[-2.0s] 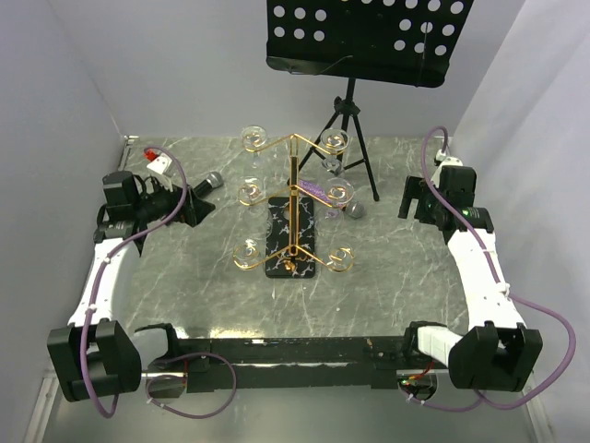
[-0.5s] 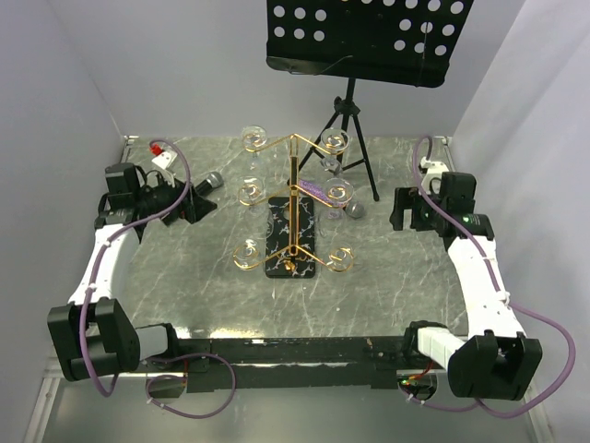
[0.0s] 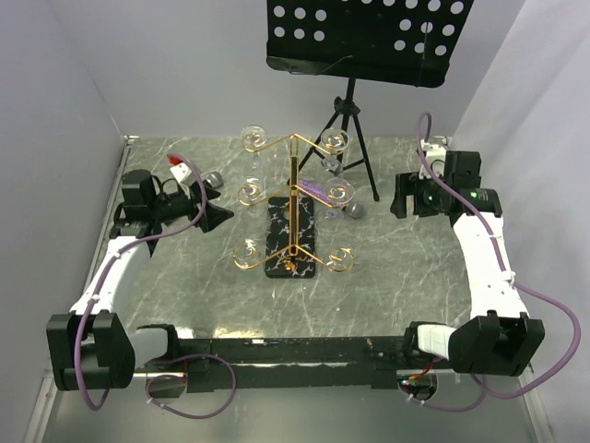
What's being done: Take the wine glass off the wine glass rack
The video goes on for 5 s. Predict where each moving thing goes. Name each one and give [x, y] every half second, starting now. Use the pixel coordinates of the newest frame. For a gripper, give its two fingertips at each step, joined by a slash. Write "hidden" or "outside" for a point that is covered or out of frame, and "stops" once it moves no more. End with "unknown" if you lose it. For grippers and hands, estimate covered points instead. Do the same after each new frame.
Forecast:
robot's left gripper: [220, 195]/[233, 213] [226, 198]/[237, 217] [244, 194]/[252, 214] [251, 196]/[256, 210] [256, 200]/[260, 211] [257, 202]/[259, 206] [258, 202]/[259, 205] [259, 200]/[259, 203] [256, 199]/[257, 202] [255, 205]/[256, 208] [257, 206]/[257, 209]
robot's right gripper: [392, 209]/[420, 205] [398, 210]/[426, 205] [399, 214]/[429, 208] [403, 219]/[433, 212] [403, 220]/[432, 213] [403, 221]/[432, 214] [402, 225]/[431, 218] [399, 226]/[428, 219] stops

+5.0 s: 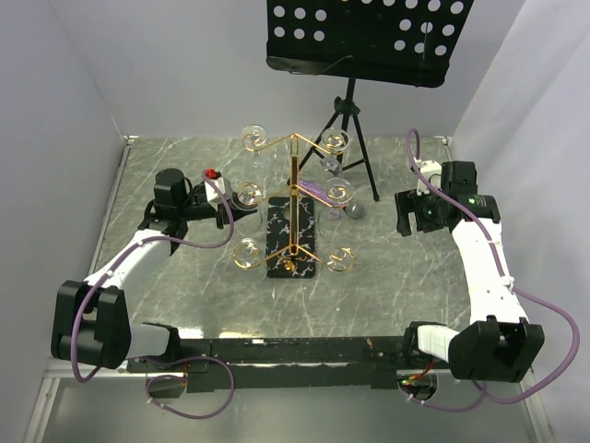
robot's left gripper: [256, 206]/[257, 209] [257, 205]/[258, 208] [259, 202]/[259, 205] [250, 198]/[251, 201] [252, 191]/[253, 194] [253, 195]/[254, 198] [246, 189]/[255, 207] [210, 181]/[229, 201] [193, 228]/[204, 257] [219, 251]/[230, 282] [237, 238]/[247, 268]

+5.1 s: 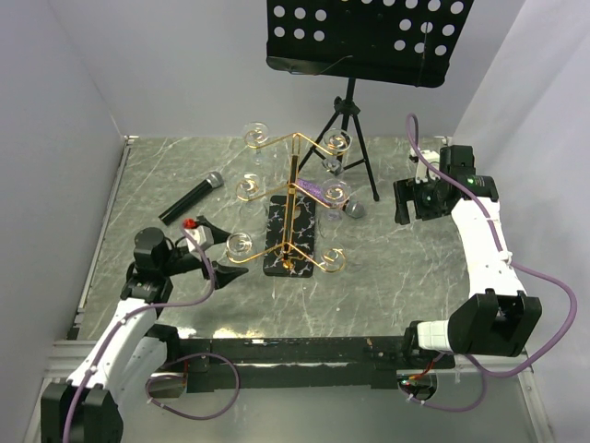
robot's left gripper: [237, 238]/[247, 268] [241, 239]/[248, 269] [243, 247]/[247, 273] [243, 247]/[247, 272] [241, 247]/[245, 273] [240, 246]/[244, 271] [239, 245]/[243, 271] [234, 240]/[238, 267] [234, 247]/[235, 274] [237, 244]/[236, 272] [241, 249]/[237, 276]
robot's right gripper: [397, 220]/[425, 214] [399, 221]/[428, 214] [400, 221]/[429, 215] [400, 222]/[429, 215] [399, 223]/[428, 216] [397, 228]/[426, 221] [397, 230]/[426, 224] stops

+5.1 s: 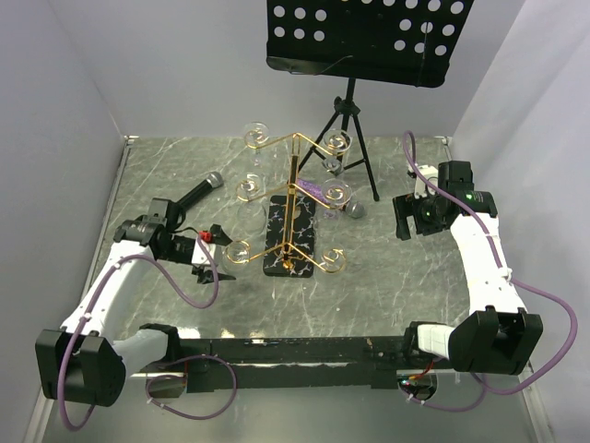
robot's left gripper: [241, 250]/[236, 277] [241, 247]/[237, 274] [240, 252]/[234, 279] [231, 247]/[230, 274] [232, 243]/[233, 268] [238, 246]/[239, 270] [232, 241]/[236, 273] [239, 247]/[239, 280] [244, 256]/[241, 288] [243, 251]/[239, 283] [216, 249]/[220, 279]

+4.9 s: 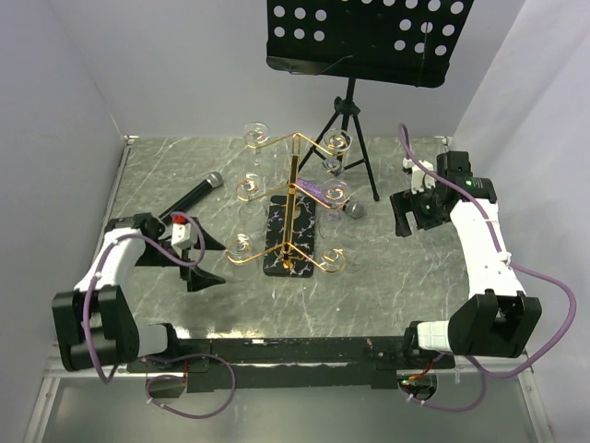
robot's left gripper: [226, 249]/[226, 280] [174, 220]/[198, 231] [162, 204]/[189, 210] [158, 183]/[187, 193] [238, 183]/[246, 216] [271, 222]/[268, 260] [271, 214]/[271, 251] [269, 214]/[270, 250] [258, 211]/[261, 247] [239, 208]/[245, 242] [219, 199]/[227, 233]
robot's right gripper: [397, 234]/[425, 224] [376, 254]/[399, 232] [368, 258]/[388, 239] [376, 234]/[396, 210] [346, 175]/[366, 150] [327, 146]/[347, 124] [311, 154]/[327, 129] [311, 153]/[327, 127] [299, 160]/[310, 133] [298, 162]/[310, 138] [301, 173]/[312, 149]

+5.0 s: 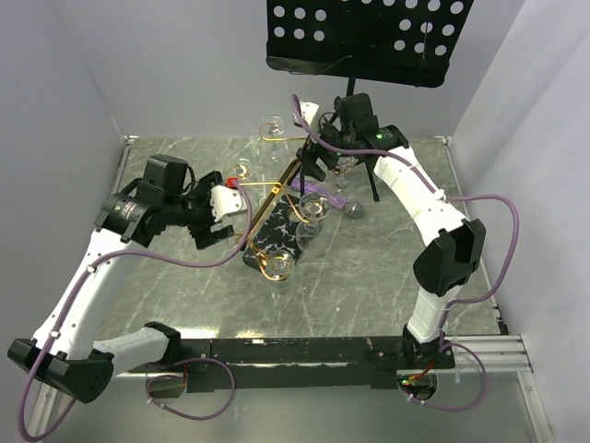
robot's left gripper: [220, 200]/[228, 233] [204, 190]/[212, 222] [201, 185]/[211, 220] [197, 183]/[208, 220] [170, 179]/[194, 213] [122, 175]/[154, 190] [169, 226]/[190, 245] [187, 208]/[208, 230] [194, 204]/[214, 226] stops
robot's right gripper: [300, 172]/[312, 148] [305, 180]/[316, 155] [305, 183]/[318, 155] [299, 176]/[314, 146] [301, 169]/[319, 139] [315, 168]/[336, 138] [316, 167]/[338, 139] [322, 167]/[344, 140] [329, 164]/[351, 136] [329, 160]/[351, 131] [330, 166]/[351, 139]

